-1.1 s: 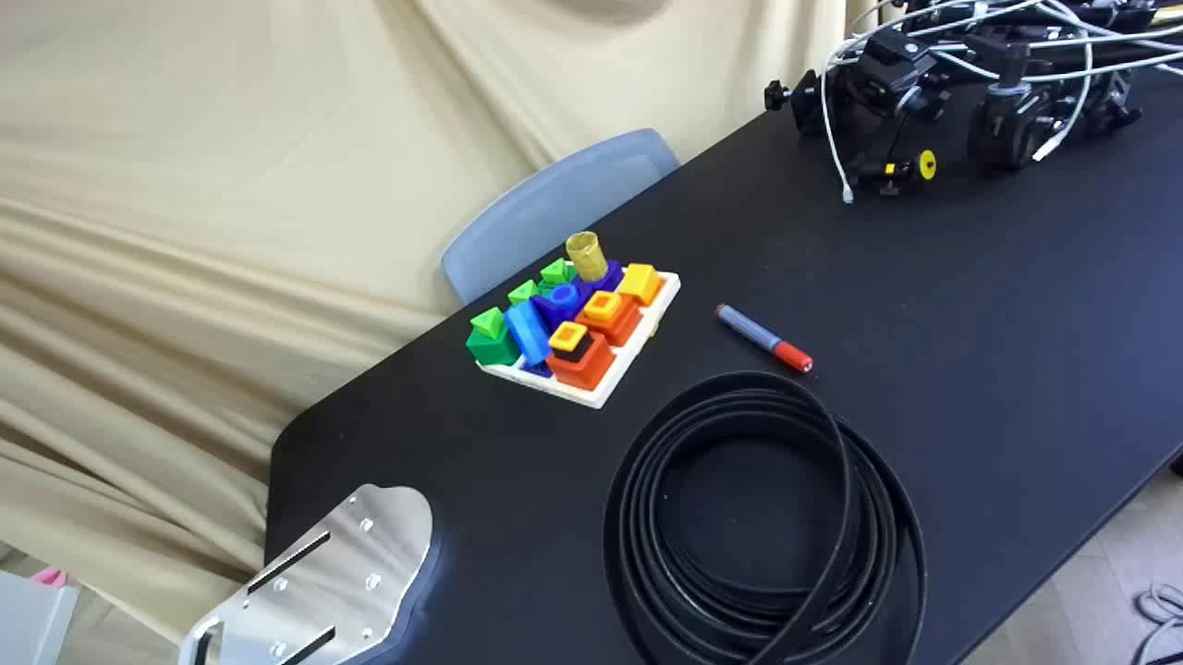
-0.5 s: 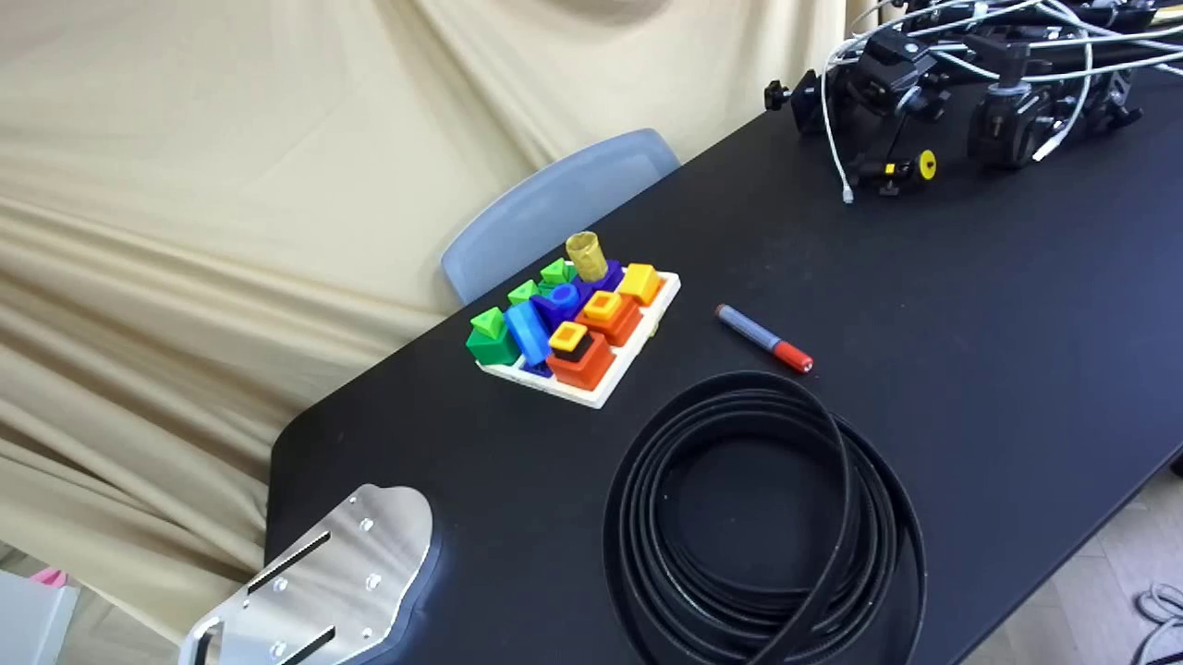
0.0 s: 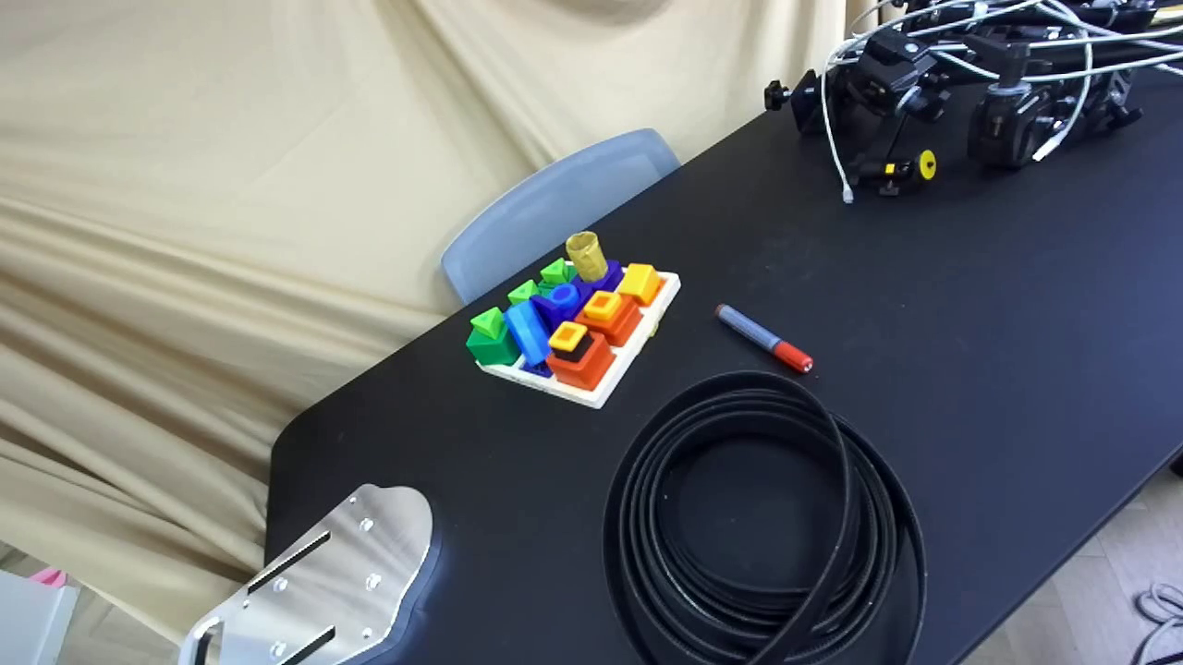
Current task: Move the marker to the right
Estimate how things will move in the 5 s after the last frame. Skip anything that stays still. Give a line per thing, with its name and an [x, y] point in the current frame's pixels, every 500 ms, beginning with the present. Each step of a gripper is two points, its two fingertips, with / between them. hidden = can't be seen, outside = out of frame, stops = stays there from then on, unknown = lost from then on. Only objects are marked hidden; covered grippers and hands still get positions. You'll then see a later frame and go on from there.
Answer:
black two-finger robot gripper: outside outside outside [723, 96]/[816, 54] [679, 198]/[775, 156] [686, 281]/[780, 243] [711, 312]/[801, 274] [723, 325]/[806, 278] [734, 347]/[800, 292] [736, 346]/[773, 314] [744, 325]/[771, 301]

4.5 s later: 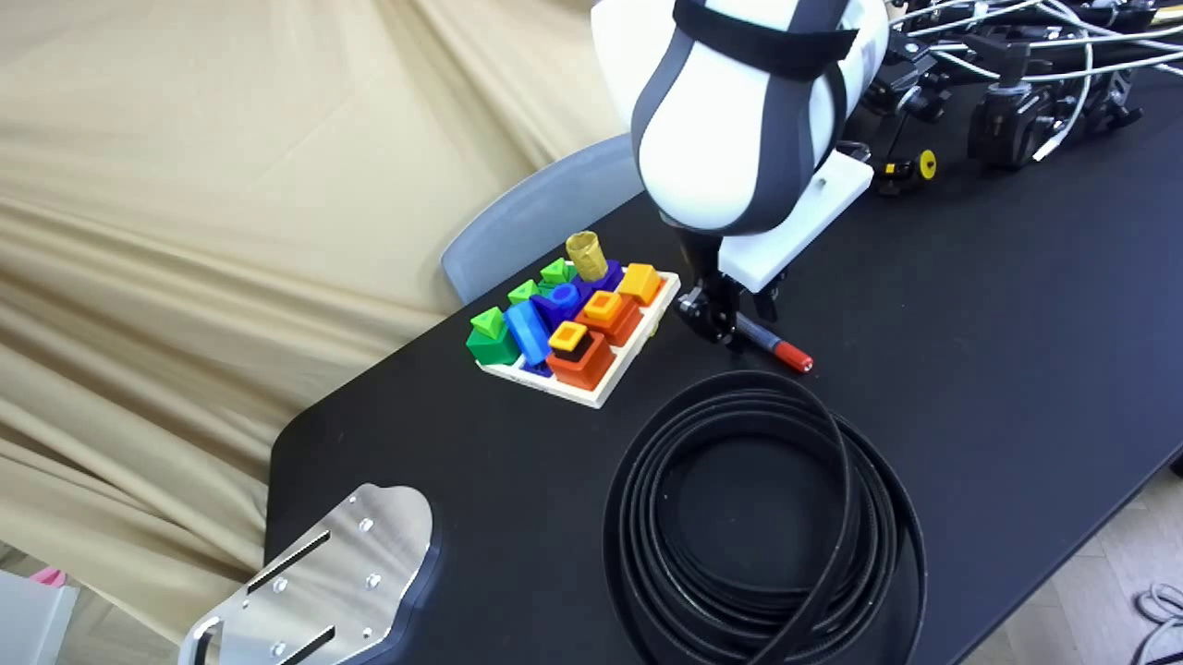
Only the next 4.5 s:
grey marker with red cap: [763, 338] [770, 319] [776, 300] [833, 286] [924, 276] [997, 266] [1001, 259] [985, 252] [965, 249] [963, 249]
black two-finger robot gripper: [736, 345]/[771, 316] [744, 324]/[771, 300] [753, 302]/[771, 285] [807, 287]/[824, 272] [892, 275]/[911, 259] [960, 264]/[982, 248] [966, 256]/[987, 242] [951, 250]/[970, 236] [919, 255]/[958, 225] [904, 260]/[965, 216]

